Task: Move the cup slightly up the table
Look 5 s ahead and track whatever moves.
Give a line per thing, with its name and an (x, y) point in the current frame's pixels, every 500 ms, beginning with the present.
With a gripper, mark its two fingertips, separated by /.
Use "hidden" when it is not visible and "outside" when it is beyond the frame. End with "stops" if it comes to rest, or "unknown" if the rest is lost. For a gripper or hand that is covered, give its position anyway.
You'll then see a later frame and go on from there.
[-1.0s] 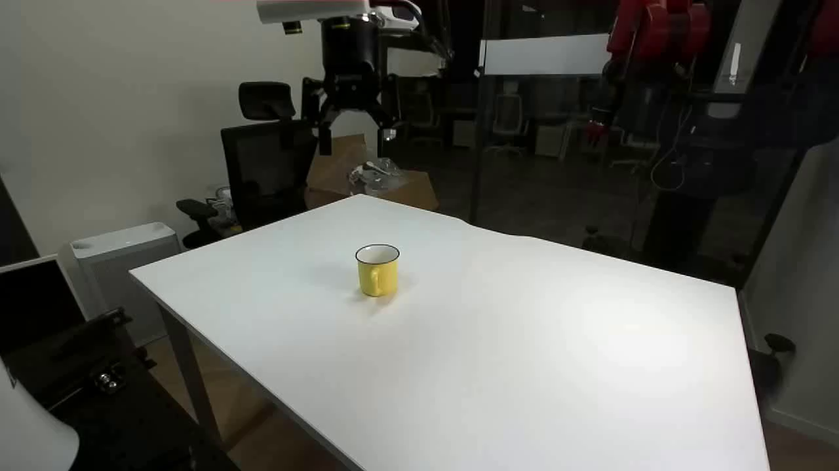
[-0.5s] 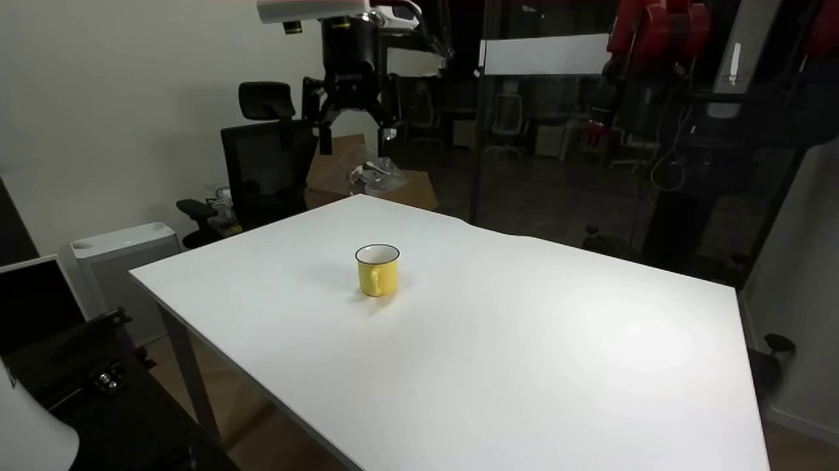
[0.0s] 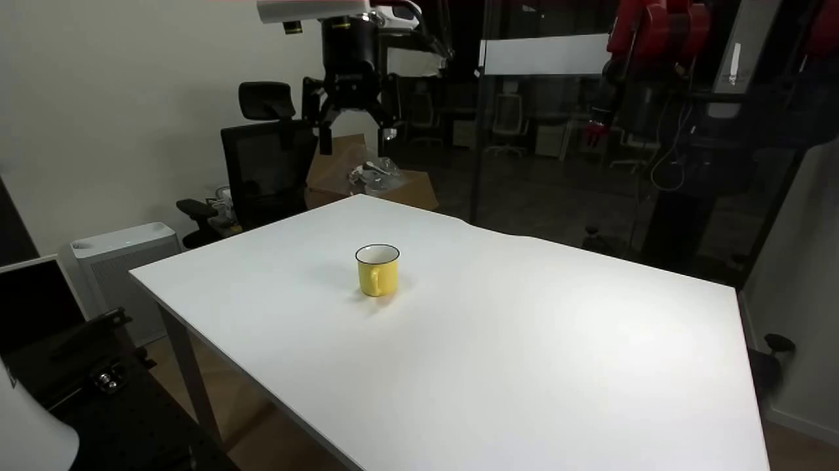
gripper: (383, 157)/(331, 155) (407, 150)/(358, 152) (425, 152)/(378, 156) (407, 184)/(361, 183) (402, 214)/(358, 211) (432, 230)/(389, 234) (430, 237)/(388, 241) (435, 240)/(396, 245) (425, 236)/(389, 241) (413, 225)/(377, 230) (398, 233)/(361, 238)

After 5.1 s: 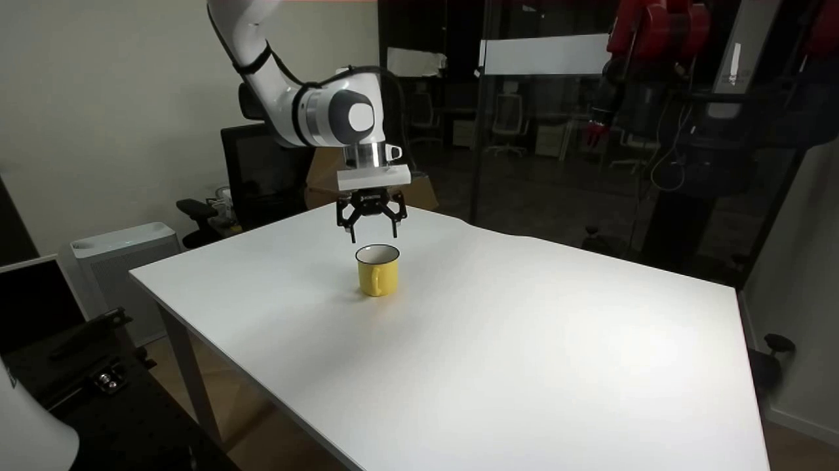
yellow enamel mug: (378, 270) (378, 270) (378, 270) (378, 271) (378, 273) (391, 280) (407, 288) (422, 295) (383, 289) (398, 261) (413, 255)
gripper: (394, 235)/(357, 241) (376, 242)/(336, 248) (369, 248)/(328, 255) (374, 261)/(333, 269) (379, 276)/(353, 281) (379, 280)/(373, 282) (388, 284)/(384, 285) (411, 288)/(396, 291) (367, 283)/(351, 288) (383, 252)/(380, 254) (401, 248)/(399, 249)

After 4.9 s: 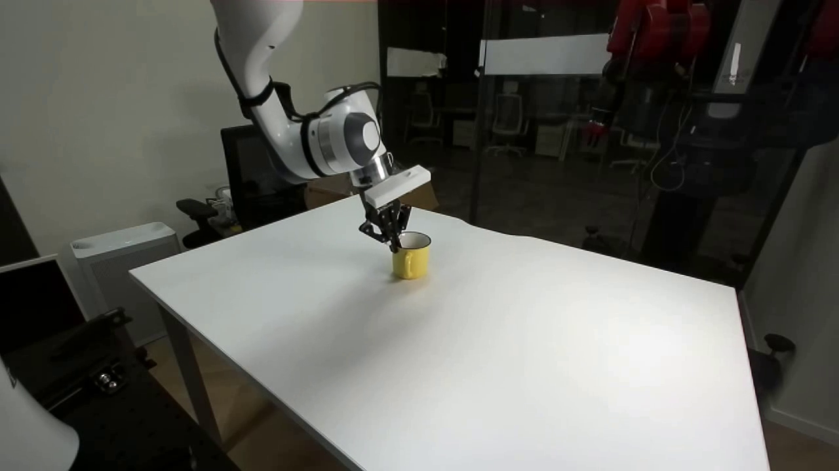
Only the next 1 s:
gripper: (398, 248)/(396, 250) (412, 243)/(404, 248) (420, 225)/(398, 240)

